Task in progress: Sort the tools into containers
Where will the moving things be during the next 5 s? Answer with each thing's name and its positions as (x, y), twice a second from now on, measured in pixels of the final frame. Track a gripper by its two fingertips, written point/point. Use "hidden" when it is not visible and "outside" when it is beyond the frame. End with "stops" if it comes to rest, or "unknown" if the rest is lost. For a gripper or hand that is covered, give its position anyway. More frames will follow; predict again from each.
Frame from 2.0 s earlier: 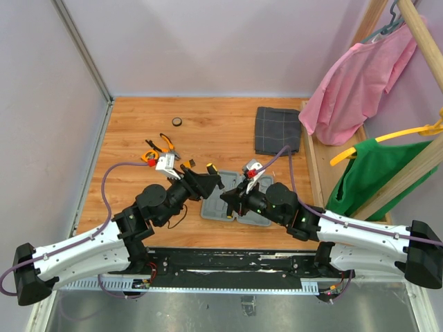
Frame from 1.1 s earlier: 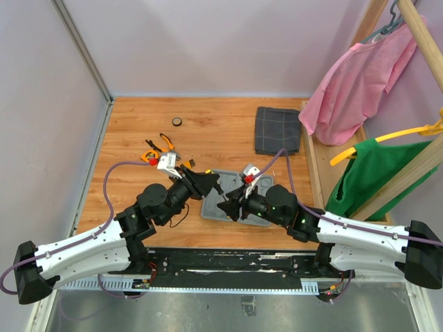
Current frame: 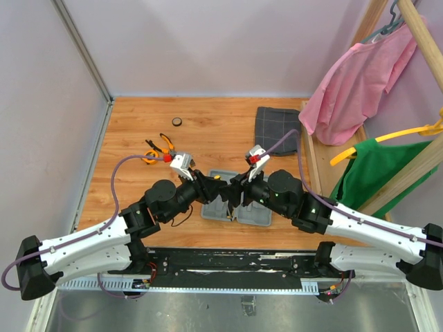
yellow-striped black screwdriver: (225, 196) (225, 196) (225, 195) (226, 195) (227, 194) (232, 193) (240, 189) (228, 191) stops
robot's left gripper: (222, 180)/(226, 181) (221, 180)/(226, 181) (221, 178)/(226, 180) (223, 179)/(227, 180) (223, 178)/(227, 180) (203, 167)/(215, 168) (185, 174)/(197, 173) (184, 179)/(197, 179) (184, 180)/(197, 179) stops
robot's right gripper: (219, 189)/(229, 181) (226, 193)/(233, 187) (220, 198)/(225, 192) (218, 193)/(224, 188) (219, 191)/(222, 188) (227, 190)/(231, 188) (238, 182)/(242, 182) (226, 181)/(230, 181) stops

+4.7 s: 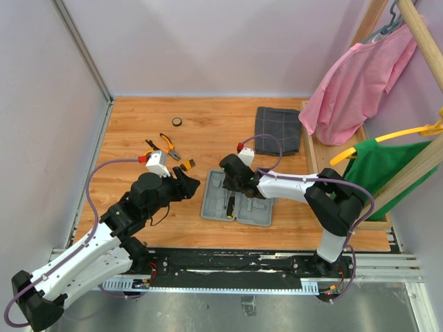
robot's left gripper: (186, 182)/(199, 181) (186, 183)/(198, 182) (189, 185)/(201, 184) (206, 191)/(216, 191) (220, 191)/(227, 192) (225, 193)/(229, 193) (226, 190)/(230, 191) (223, 186)/(232, 188) (213, 193)/(221, 194) (210, 196)/(217, 197) (211, 196)/(218, 197)
robot's right gripper: (225, 182)/(230, 183) (223, 182)/(231, 183) (228, 178)/(237, 179) (246, 190)/(256, 190) (246, 197)/(255, 197) (245, 204)/(252, 203) (245, 204)/(252, 202) (245, 204)/(253, 202) (238, 187)/(247, 186) (230, 175)/(235, 175) (230, 176)/(235, 176)

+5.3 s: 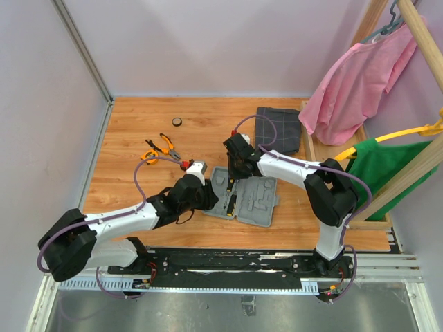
robot's left gripper: (211, 197)/(218, 198) (215, 197)/(220, 198) (227, 201)/(229, 201) (225, 204)/(227, 204) (225, 201)/(226, 201) (225, 203)/(226, 203) (225, 205)/(226, 205) stops

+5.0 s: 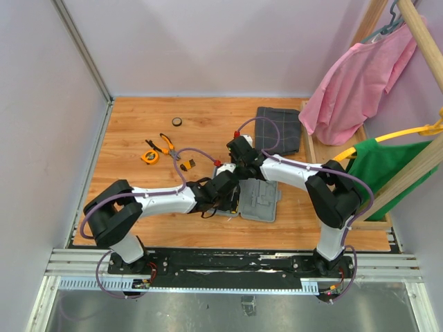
yellow-capped black screwdriver: (237, 194) (237, 194) (237, 197) (237, 203) stops
robot's left gripper: (228, 207)/(228, 207) (224, 205)/(229, 206) (204, 189)/(211, 189) (179, 179)/(191, 177) (166, 170)/(183, 164) (160, 151)/(179, 142) (152, 142)/(169, 130) (159, 140)/(171, 132) (153, 144)/(169, 134) (152, 147)/(169, 137) (154, 147)/(166, 140)
robot's right gripper: (232, 178)/(234, 178) (233, 178)/(235, 177) (231, 181)/(233, 181) (229, 187)/(233, 186) (233, 189)/(244, 183) (240, 202)/(255, 195) (241, 205)/(256, 198) (240, 208)/(255, 201) (240, 210)/(255, 204) stops

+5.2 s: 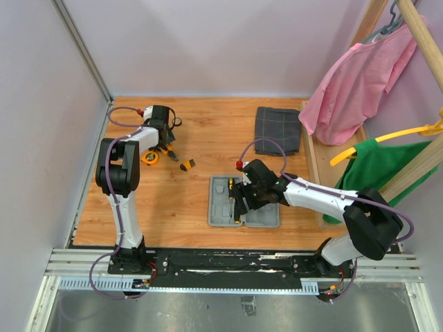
orange-handled pliers: (165, 148) (173, 154) (177, 156) (178, 157) (178, 158) (182, 162) (192, 170) (205, 179) (217, 184) (221, 184) (226, 184)
robot's left gripper: (154, 146)/(167, 140) (165, 149)/(178, 144) (165, 148)/(179, 143) (165, 151)/(179, 146) (165, 155)/(178, 151) (170, 157)/(184, 154) (177, 162)/(192, 159) (193, 172)/(207, 171) (206, 174)/(220, 174) (209, 173)/(223, 173) (208, 163)/(226, 165)
robot's right gripper: (237, 211)/(252, 204) (238, 206)/(254, 200) (241, 201)/(257, 196) (240, 201)/(256, 196) (240, 198)/(256, 192) (236, 193)/(251, 186) (228, 190)/(240, 176) (214, 187)/(223, 172) (213, 191)/(220, 179) (215, 189)/(218, 183) (219, 191)/(221, 189)

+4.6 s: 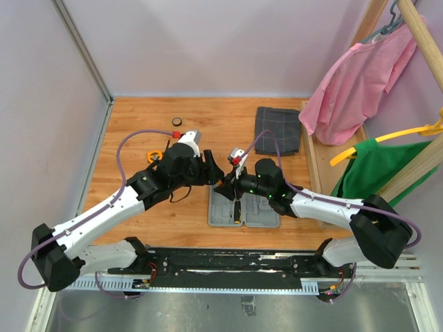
orange-handled pliers: (221, 184) (227, 183) (233, 183) (234, 172) (234, 163) (234, 164) (233, 164) (229, 165) (227, 168) (229, 172) (229, 173)
robot's left gripper: (209, 173)/(223, 173) (208, 164)/(226, 166) (206, 166)/(224, 168) (217, 175)/(231, 180) (230, 181)/(240, 187) (238, 183)/(238, 184) (230, 183)/(231, 184) (224, 182)/(225, 183) (226, 185)/(228, 185) stops
robot's right gripper: (214, 189)/(218, 182) (220, 191)/(222, 188) (229, 182)/(231, 180) (235, 164)/(237, 163) (230, 158)/(230, 157) (232, 156)/(232, 155) (240, 160)/(244, 154) (237, 152)/(251, 154) (225, 157)/(241, 160) (223, 156)/(236, 160) (224, 157)/(234, 161)

